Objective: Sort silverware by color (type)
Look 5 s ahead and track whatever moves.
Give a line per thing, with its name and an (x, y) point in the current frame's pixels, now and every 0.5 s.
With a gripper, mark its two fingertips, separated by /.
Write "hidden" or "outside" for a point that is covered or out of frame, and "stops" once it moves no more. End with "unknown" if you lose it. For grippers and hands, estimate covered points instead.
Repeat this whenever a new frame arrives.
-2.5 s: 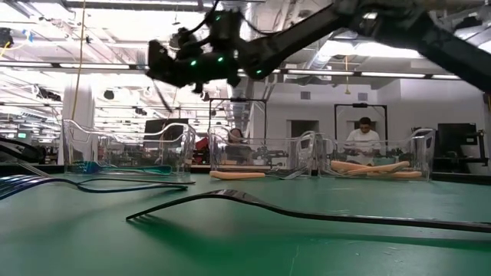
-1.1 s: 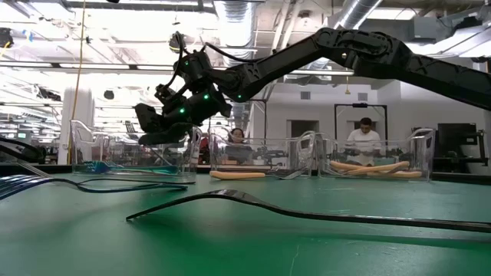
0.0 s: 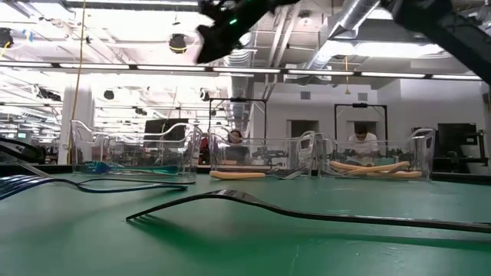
wooden-handled fork: (254, 175) (254, 175) (254, 175) (254, 175) (254, 175) (254, 175) (254, 175) (263, 176) stops
robot's right gripper: (195, 62)/(202, 62) (279, 25)/(283, 25) (328, 27)/(331, 31) (327, 61)/(328, 68) (320, 81)/(316, 92) (261, 113)/(260, 112) (239, 164)/(240, 158) (242, 175)/(242, 171) (237, 162)/(235, 159) (257, 156)/(252, 154) (261, 166)/(250, 163)

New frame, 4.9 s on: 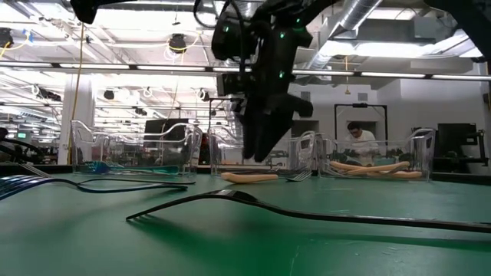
wooden-handled fork: (265, 177) (265, 177) (271, 178) (278, 151) (286, 105) (295, 58) (330, 94) (359, 126) (365, 144) (362, 156) (369, 167)
robot's left gripper: outside outside outside outside (136, 1)/outside (136, 1)/outside (136, 1)/outside (136, 3)/outside (134, 10)/outside stops
robot's right gripper: (258, 162)/(248, 158) (262, 192)/(252, 187) (260, 192)/(257, 191) (250, 176)/(247, 175) (245, 98)/(243, 99) (275, 57)/(275, 58) (316, 91)/(316, 91) (337, 128)/(338, 128) (346, 145)/(347, 145) (346, 156)/(347, 155) (345, 157)/(349, 156)

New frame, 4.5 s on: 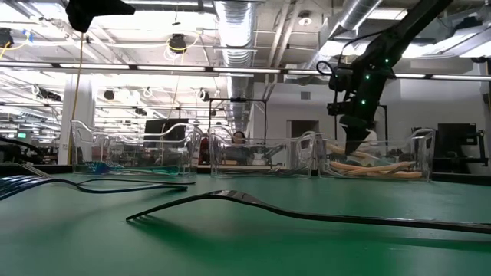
wooden-handled fork: (362, 156) (369, 167) stops
robot's left gripper: (134, 11)/outside (134, 11)/outside (134, 11)/outside (135, 15)/(135, 4) (138, 23)/(137, 11) (136, 51)/(131, 42) (133, 108)/(128, 107) (131, 136)/(124, 138) (123, 172)/(117, 175) (107, 192)/(101, 194) (109, 190)/(109, 190)
robot's right gripper: (346, 156)/(347, 155) (345, 157)/(349, 156) (326, 132)/(330, 131) (290, 83)/(292, 89) (297, 32)/(292, 50) outside/(345, 13) (385, 17)/(366, 52) (419, 130)/(393, 143) (419, 133)/(392, 146) (398, 132)/(376, 145) (382, 131)/(362, 142)

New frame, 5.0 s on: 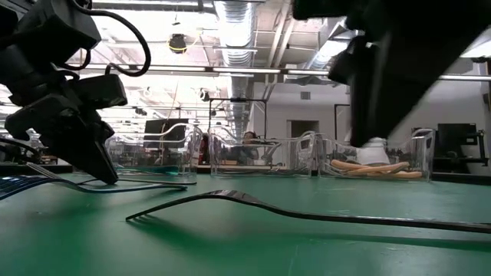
dark silver fork: (110, 179) (136, 136) (152, 34) (158, 18) (165, 2) hidden hidden (170, 0) (177, 1) stops
robot's left gripper: (109, 190)/(109, 190) (143, 147)/(143, 147) (175, 23)/(175, 23) outside outside outside outside outside outside outside outside
robot's right gripper: (382, 131)/(362, 142) (322, 110)/(310, 119) (284, 88)/(279, 98) (253, 77)/(251, 96) outside outside outside outside outside outside outside

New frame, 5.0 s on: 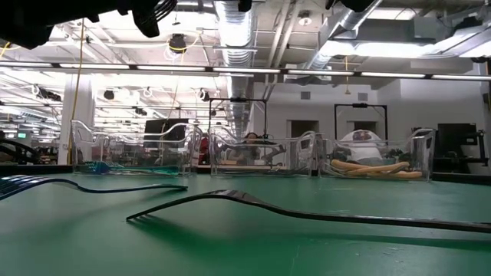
dark silver fork: (180, 2) (183, 6) (200, 51) (251, 79) (257, 121) (259, 142) (259, 150) (258, 156) (259, 164) (257, 168) (257, 168)
robot's left gripper: outside outside (193, 32)/(194, 25) (191, 52)/(193, 46) (191, 69)/(194, 64) (193, 76)/(196, 72) stops
robot's right gripper: outside outside (196, 28)/(198, 30) (240, 70)/(241, 71) (247, 114)/(248, 114) (250, 146)/(251, 145) (249, 148)/(249, 147) (249, 156)/(249, 156) (250, 161)/(250, 159) (240, 147)/(241, 146) (250, 104)/(250, 104)

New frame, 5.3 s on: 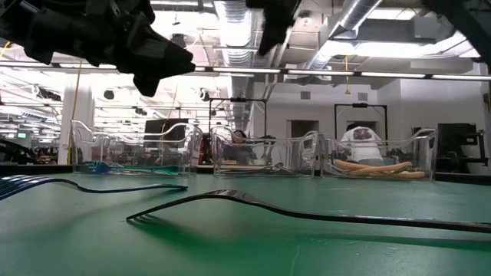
robot's left gripper: (195, 68)/(193, 61) (206, 6)/outside (123, 36)/(105, 14) (12, 33)/outside (29, 11)/outside (124, 77)/(120, 57) (131, 139)/(133, 126) (164, 51)/(161, 23) outside outside outside
robot's right gripper: (260, 54)/(260, 57) outside outside outside outside outside outside outside outside/(327, 29) (450, 100)/(395, 131) (482, 236)/(423, 225)

